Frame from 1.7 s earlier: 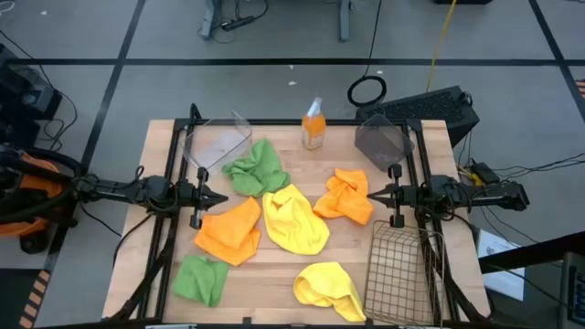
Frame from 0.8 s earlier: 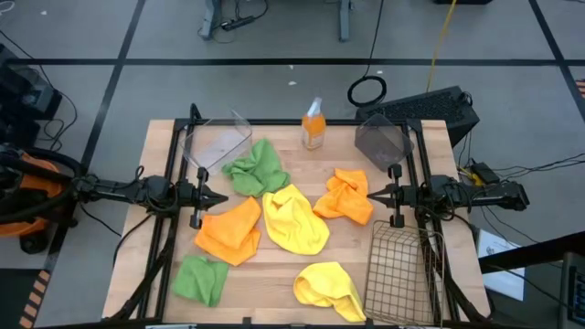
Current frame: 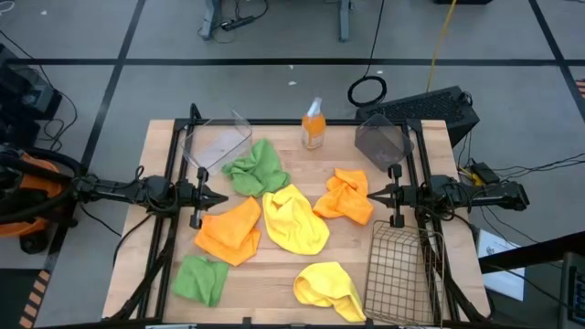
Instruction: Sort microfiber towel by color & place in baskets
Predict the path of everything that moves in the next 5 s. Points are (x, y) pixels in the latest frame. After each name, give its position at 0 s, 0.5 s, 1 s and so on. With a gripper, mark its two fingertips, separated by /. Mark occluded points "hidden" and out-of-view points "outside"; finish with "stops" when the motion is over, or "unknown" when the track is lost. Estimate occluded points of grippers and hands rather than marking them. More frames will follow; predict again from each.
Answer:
robot's left gripper: (228, 200)/(228, 200) (228, 200)/(228, 200) (228, 199)/(228, 200) (228, 199)/(228, 200) (228, 199)/(228, 200) (228, 199)/(228, 200) (228, 195)/(228, 195) (218, 169)/(218, 169) (224, 155)/(225, 156) (240, 163)/(240, 163) (256, 178)/(257, 178)
robot's right gripper: (367, 196)/(367, 196) (367, 196)/(367, 196) (367, 196)/(367, 195) (371, 184)/(371, 184) (372, 175)/(372, 175) (369, 166)/(369, 166) (355, 169)/(355, 169) (350, 172)/(350, 172) (347, 170)/(347, 170) (351, 175)/(351, 175) (354, 186)/(355, 185)

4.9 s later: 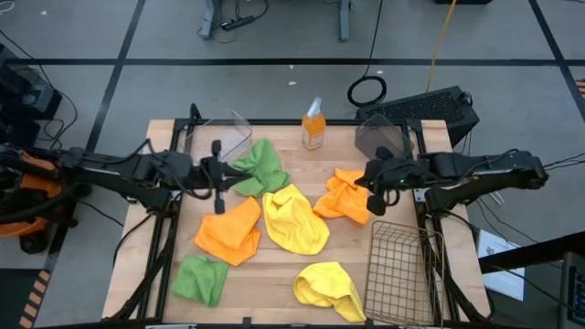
orange microfiber towel: (345, 196) (345, 196) (345, 196) (344, 195) (342, 193) (333, 188) (319, 179) (316, 159) (325, 149) (325, 152) (323, 158)
robot's left gripper: (253, 175)/(253, 176) (265, 184)/(265, 185) (269, 197)/(269, 197) (273, 207)/(273, 207) (275, 207)/(275, 208) (286, 204)/(286, 205) (300, 188)/(302, 204) (300, 180)/(306, 201) (310, 172)/(319, 192) (315, 178)/(317, 181) (307, 176)/(307, 177)
robot's right gripper: (355, 183)/(355, 183) (350, 199)/(352, 188) (347, 203)/(350, 188) (344, 203)/(347, 190) (342, 197)/(342, 196) (335, 187)/(335, 187) (321, 171)/(321, 171) (323, 145)/(323, 145) (332, 136)/(332, 136) (334, 133)/(334, 133) (330, 145)/(330, 145)

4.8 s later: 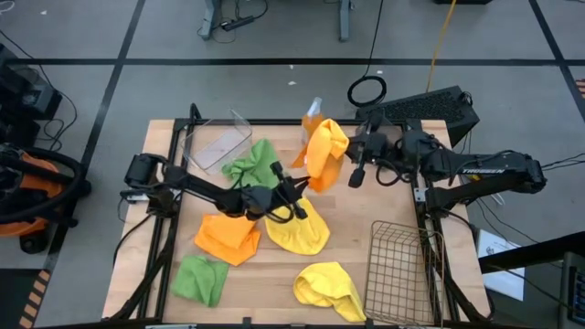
orange microfiber towel: (324, 154) (320, 165) (322, 173) (320, 174) (316, 177) (307, 181) (297, 183) (296, 182) (299, 177) (296, 173) (292, 176)
robot's left gripper: (312, 177)/(312, 178) (298, 166)/(298, 167) (293, 157)/(303, 172) (306, 168)/(308, 175) (304, 172)/(304, 172) (305, 178)/(305, 178) (306, 186)/(306, 187) (299, 180)/(300, 191) (275, 175)/(278, 189) (288, 173)/(297, 196) (288, 170)/(298, 195)
robot's right gripper: (331, 140)/(331, 140) (329, 155)/(330, 155) (328, 162)/(328, 161) (324, 163)/(324, 162) (325, 170)/(325, 168) (308, 195)/(307, 172) (293, 192)/(292, 174) (293, 184)/(293, 182) (303, 177)/(303, 176) (292, 175)/(292, 173) (291, 176)/(291, 174)

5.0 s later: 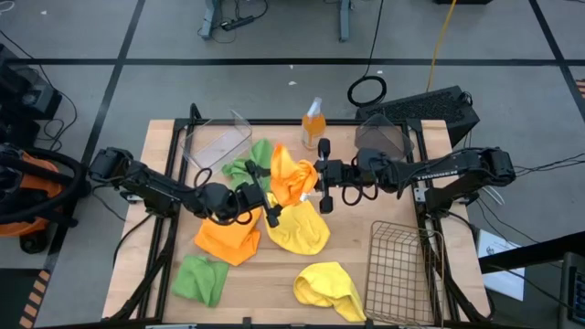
orange microfiber towel: (292, 176) (292, 178) (289, 175) (256, 149) (224, 127) (216, 125) (220, 128) (224, 131) (226, 133) (227, 137) (224, 140)
robot's left gripper: (288, 170)/(298, 195) (288, 176)/(294, 189) (288, 179)/(288, 181) (258, 149)/(258, 151) (219, 126)/(220, 127) (223, 125)/(225, 126) (228, 129)/(230, 131) (226, 132)/(230, 135) (222, 133)/(231, 140) (220, 135)/(229, 143) (211, 139)/(222, 151)
robot's right gripper: (291, 176)/(291, 174) (291, 178)/(291, 177) (296, 188)/(296, 172) (318, 183)/(321, 162) (318, 190)/(321, 172) (317, 191)/(319, 174) stops

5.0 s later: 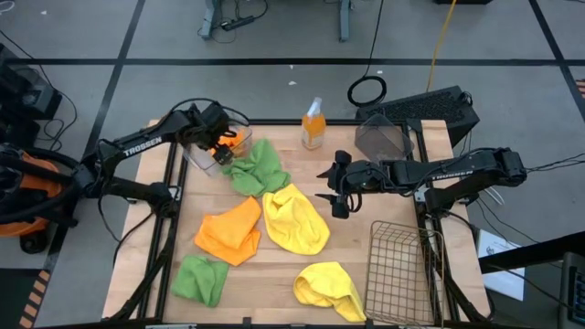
orange microfiber towel: (230, 232) (230, 232) (230, 232) (230, 232) (230, 232) (233, 231) (237, 229) (247, 226) (265, 219) (269, 214) (270, 226)
robot's left gripper: (211, 139)/(222, 151) (214, 147)/(223, 160) (228, 195)/(232, 210) (236, 229)/(240, 250) (241, 236)/(244, 260) (239, 239)/(242, 263) (239, 249)/(240, 253) (254, 226)/(254, 228) (261, 223)/(261, 225) (267, 227)/(267, 229) (271, 235)/(271, 237)
robot's right gripper: (316, 194)/(317, 178) (318, 195)/(319, 179) (316, 199)/(317, 183) (314, 209)/(315, 193) (316, 216)/(315, 200) (316, 216)/(316, 200) (316, 216)/(315, 200) (298, 240)/(295, 222) (280, 260)/(282, 237) (266, 243)/(271, 217) (259, 237)/(260, 215)

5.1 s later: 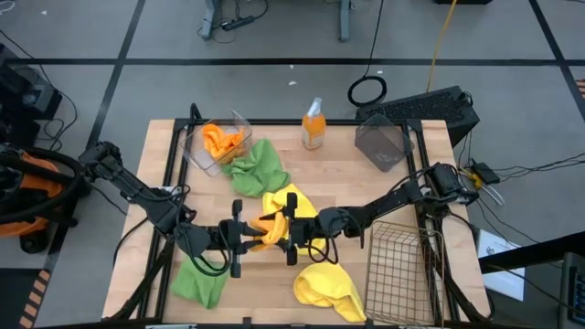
orange microfiber towel: (271, 229) (273, 230) (277, 232) (283, 236) (290, 239) (290, 234) (292, 236) (292, 237) (293, 241) (291, 237) (271, 210)
robot's left gripper: (272, 237)/(272, 239) (269, 232)/(269, 235) (259, 239)/(259, 253) (258, 227)/(263, 243) (277, 236)/(283, 263) (280, 218)/(291, 244) (273, 227)/(283, 255) (285, 216)/(294, 243) (287, 240)/(288, 241) (273, 230)/(273, 231) (256, 196)/(257, 197)
robot's right gripper: (259, 235)/(259, 217) (262, 233)/(262, 232) (269, 219)/(269, 218) (276, 227)/(276, 226) (282, 226)/(282, 226) (285, 220)/(285, 220) (290, 220)/(290, 220) (288, 223)/(288, 222) (289, 232)/(291, 224) (297, 238)/(300, 222) (308, 242)/(310, 223)

